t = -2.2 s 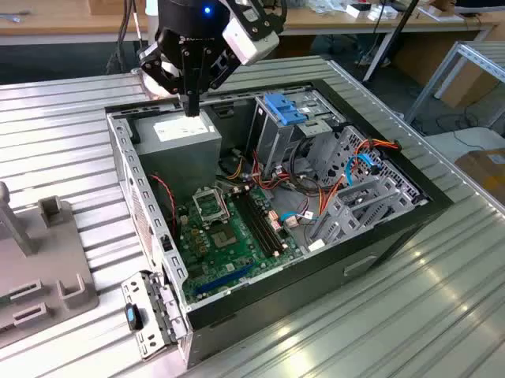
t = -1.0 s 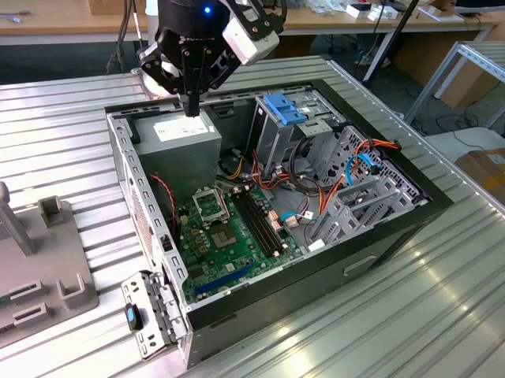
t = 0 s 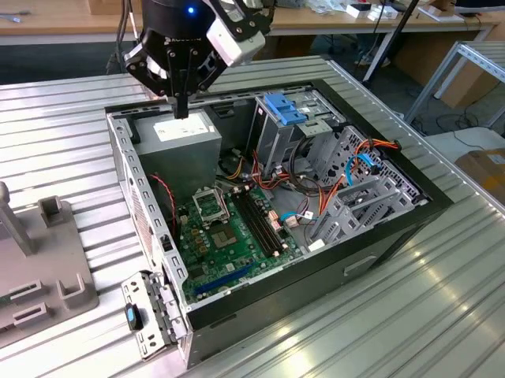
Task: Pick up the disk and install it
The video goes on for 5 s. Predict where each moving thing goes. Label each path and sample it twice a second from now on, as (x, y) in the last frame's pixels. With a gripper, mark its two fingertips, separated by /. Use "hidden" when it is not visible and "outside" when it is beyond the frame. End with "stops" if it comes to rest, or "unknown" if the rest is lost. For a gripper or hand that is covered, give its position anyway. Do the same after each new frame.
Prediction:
gripper: (183, 115)/(182, 115) (168, 118)/(168, 118) (163, 119)/(163, 119) (158, 119)/(158, 119) (158, 119)/(158, 120) (157, 120)/(157, 120) (157, 120)/(157, 120) (155, 120)/(154, 120) (150, 121)/(149, 121) (147, 121)/(147, 121) (144, 122)/(144, 122)

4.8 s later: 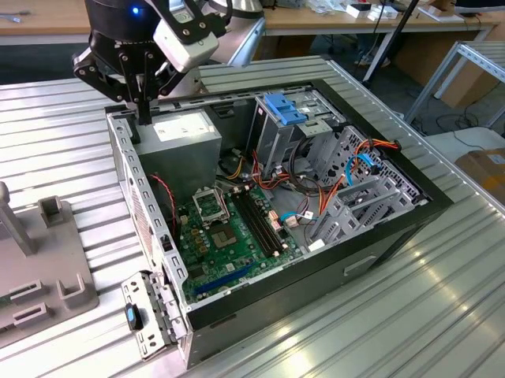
gripper: (145, 122)/(145, 122) (144, 122)/(143, 122) (144, 122)/(143, 122) (144, 122)/(143, 122) (142, 122)/(141, 122) (135, 123)/(135, 124) (129, 125)/(128, 125) (124, 125)/(124, 125) (123, 126)/(123, 126) (116, 127)/(116, 127) (101, 129)/(101, 130)

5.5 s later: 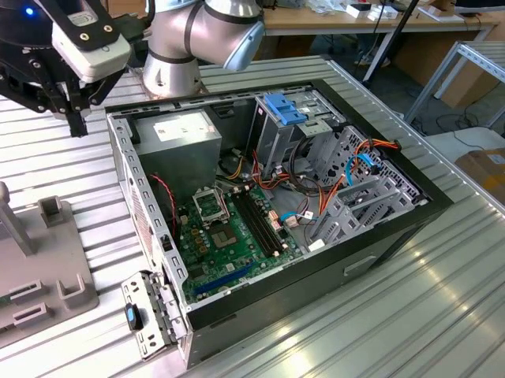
gripper: (83, 133)/(83, 133) (66, 136)/(65, 136) (55, 138)/(54, 138) (42, 140)/(42, 140) (31, 142)/(30, 142) (21, 144)/(20, 144) (7, 146)/(7, 146) (1, 147)/(1, 147) (1, 147)/(1, 147) (0, 147)/outside outside

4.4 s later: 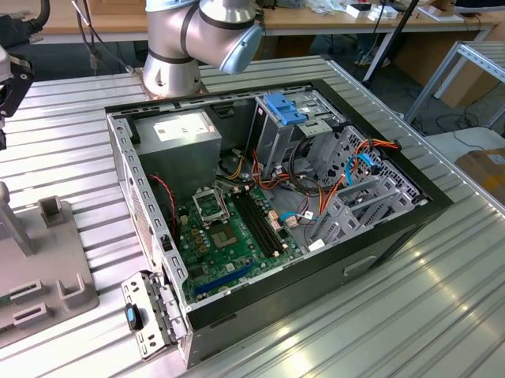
gripper: (1, 147)/(0, 147) outside outside outside outside outside outside outside outside stops

